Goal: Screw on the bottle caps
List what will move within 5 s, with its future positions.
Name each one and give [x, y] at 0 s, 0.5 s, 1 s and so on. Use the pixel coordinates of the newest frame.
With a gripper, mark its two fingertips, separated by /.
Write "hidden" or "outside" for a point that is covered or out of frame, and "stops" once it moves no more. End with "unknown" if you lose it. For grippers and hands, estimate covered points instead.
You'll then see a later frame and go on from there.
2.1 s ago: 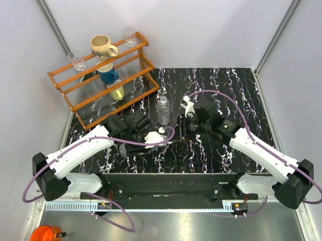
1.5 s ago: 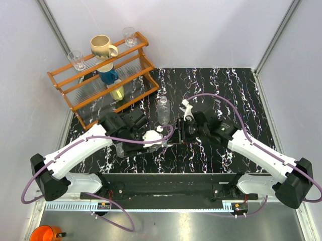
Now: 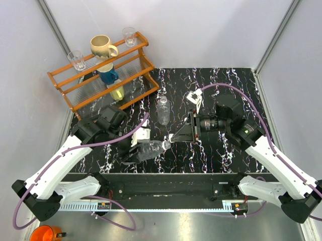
white bottle cap: [172, 137] [171, 142] [171, 143] [171, 144] [171, 145] [170, 143] [169, 143] [168, 143] [165, 142] [163, 140] [164, 142]
right gripper: [173, 135]/[172, 140] [172, 140]/[172, 144] [171, 141]/[172, 146] [171, 142]/[172, 147] [172, 143]/[172, 147] [171, 141]/[171, 146] [170, 141]/[170, 145] [168, 141]/[169, 146] [166, 140]/[167, 144] [164, 137]/[165, 141] [165, 140]/[165, 144]

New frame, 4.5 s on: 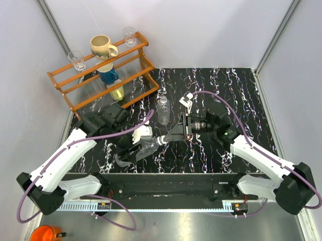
large clear plastic bottle: [139, 151] [139, 151] [137, 149] [136, 149] [135, 148] [134, 148] [137, 147] [143, 142] [145, 142] stops
white bottle cap: [163, 140] [164, 143] [162, 142] [160, 140] [159, 139] [157, 138] [160, 136] [165, 131] [165, 130] [162, 129] [158, 127]
left gripper: [135, 161]/[130, 148] [135, 160]/[131, 147] [133, 158]/[129, 145] [133, 158]/[128, 145] [132, 158]/[127, 145] [132, 158]/[126, 145] [135, 157]/[128, 144] [140, 153]/[133, 141] [143, 155]/[134, 142] [144, 157]/[134, 144] [145, 157]/[133, 145]
right gripper: [164, 137]/[165, 141] [165, 141]/[166, 145] [163, 139]/[164, 144] [161, 138]/[162, 142] [159, 136]/[160, 141] [158, 135]/[159, 140] [160, 134]/[160, 141] [162, 133]/[158, 145] [175, 124]/[170, 143] [188, 107]/[181, 135] [171, 105]/[172, 136]

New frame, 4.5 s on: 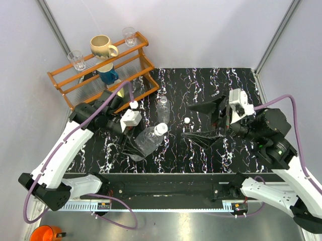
large clear plastic bottle: [147, 143] [146, 142] [146, 142] [146, 142] [146, 142] [146, 141] [145, 141] [144, 137] [143, 130] [141, 126] [134, 123]
white bottle cap: [162, 129] [158, 127] [156, 126] [156, 126] [157, 125] [157, 124] [157, 123] [156, 118] [152, 108] [151, 103] [147, 103]
left gripper: [144, 157]/[134, 144] [145, 157]/[133, 145] [145, 157]/[133, 145] [145, 157]/[133, 145] [145, 157]/[133, 145] [145, 156]/[133, 145] [144, 156]/[132, 144] [144, 153]/[132, 141] [145, 146]/[132, 136] [144, 139]/[131, 131] [137, 134]/[125, 126]
right gripper: [188, 106]/[181, 135] [171, 105]/[172, 136] [156, 107]/[163, 135] [154, 107]/[162, 131] [153, 110]/[159, 130] [152, 115]/[158, 129] [153, 117]/[157, 128] [153, 112]/[156, 122] [151, 102]/[152, 112] [151, 98]/[150, 106] [146, 99]/[145, 103]

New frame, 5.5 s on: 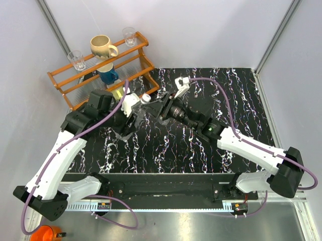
large clear plastic bottle: [133, 119] [140, 120] [143, 125] [143, 131] [142, 136] [142, 136] [142, 136] [142, 135] [142, 131] [143, 127] [141, 121]
white bottle cap: [145, 98] [149, 100] [150, 103] [147, 109] [146, 112] [146, 112] [146, 112] [145, 111] [144, 109] [148, 105] [148, 100]
left gripper: [135, 130]/[124, 123] [144, 134]/[131, 126] [146, 140]/[133, 131] [145, 148]/[133, 137] [144, 153]/[133, 141] [144, 153]/[133, 141] [144, 153]/[133, 141] [145, 152]/[133, 140] [146, 149]/[133, 137] [147, 142]/[133, 133] [144, 133]/[131, 127]
right gripper: [148, 101]/[141, 106] [161, 111]/[155, 127] [162, 112]/[159, 132] [154, 106]/[157, 127] [146, 102]/[154, 121] [144, 103]/[151, 118] [143, 105]/[150, 116] [143, 105]/[149, 114] [144, 103]/[148, 111] [149, 100]/[150, 107] [150, 97]/[150, 102]

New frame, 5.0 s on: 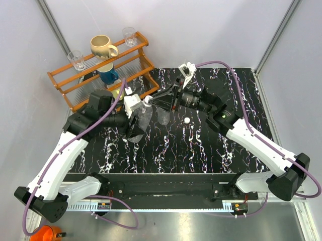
large clear plastic bottle: [140, 120] [139, 118] [143, 125] [142, 134] [142, 134] [142, 135] [143, 134] [143, 134] [143, 134] [143, 131] [143, 127]
white bottle cap: [148, 100] [146, 98] [146, 104] [143, 110] [143, 110] [143, 110] [143, 110] [144, 110] [144, 110] [144, 109] [148, 105]
left gripper: [144, 133]/[130, 126] [142, 130]/[129, 124] [147, 141]/[133, 132] [145, 152]/[133, 140] [145, 152]/[133, 140] [145, 152]/[133, 141] [145, 152]/[133, 140] [146, 151]/[133, 140] [146, 150]/[133, 139] [147, 147]/[133, 137] [147, 142]/[133, 133]
right gripper: [150, 97]/[149, 102] [153, 101]/[147, 109] [162, 103]/[158, 120] [153, 101]/[158, 122] [145, 102]/[152, 118] [143, 103]/[149, 115] [142, 104]/[148, 114] [142, 104]/[146, 113] [142, 104]/[146, 112] [143, 103]/[145, 111] [148, 100]/[148, 107]

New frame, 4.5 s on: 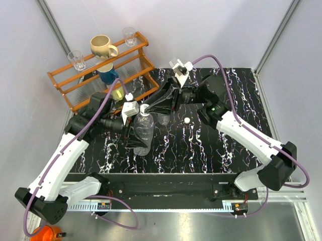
large clear plastic bottle: [143, 131] [143, 127] [138, 125] [137, 124] [139, 123] [143, 133] [143, 139] stops
white bottle cap: [144, 108] [148, 105] [147, 104] [148, 105] [151, 104] [152, 112] [150, 117] stops
left gripper: [147, 147]/[133, 137] [147, 142]/[133, 133] [142, 137]/[129, 129] [140, 135]/[127, 128] [141, 134]/[129, 126] [145, 147]/[132, 137] [144, 155]/[132, 144] [143, 155]/[132, 144] [144, 154]/[132, 142] stops
right gripper: [143, 103]/[145, 111] [149, 100]/[148, 107] [147, 100]/[146, 105] [148, 102]/[148, 106] [152, 104]/[149, 109] [164, 109]/[160, 126] [159, 106]/[162, 123] [153, 107]/[160, 121] [149, 110]/[157, 121] [148, 110]/[152, 120] [148, 110]/[150, 120]

